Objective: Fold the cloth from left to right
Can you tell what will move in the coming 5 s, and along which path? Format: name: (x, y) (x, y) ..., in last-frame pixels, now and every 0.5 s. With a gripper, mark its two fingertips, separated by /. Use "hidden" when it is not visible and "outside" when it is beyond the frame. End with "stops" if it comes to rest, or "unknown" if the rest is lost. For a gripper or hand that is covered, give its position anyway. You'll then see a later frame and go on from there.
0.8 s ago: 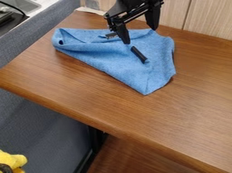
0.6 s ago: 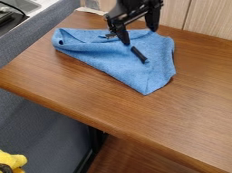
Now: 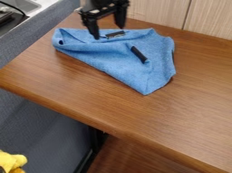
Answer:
blue cloth with black tape strips: (125, 54) (125, 54) (125, 54) (125, 54) (125, 54) (125, 54) (125, 54) (128, 55) (135, 57) (140, 60) (141, 62)
black robot gripper: (97, 39)/(121, 28) (74, 35)/(94, 24) (62, 38)/(78, 28) (50, 41)/(63, 33) (49, 41)/(58, 35) (51, 40)/(57, 36) (53, 34)/(57, 32) (84, 24)/(88, 22) (131, 26)/(136, 24) (155, 42)/(160, 40) (161, 55)/(168, 52)

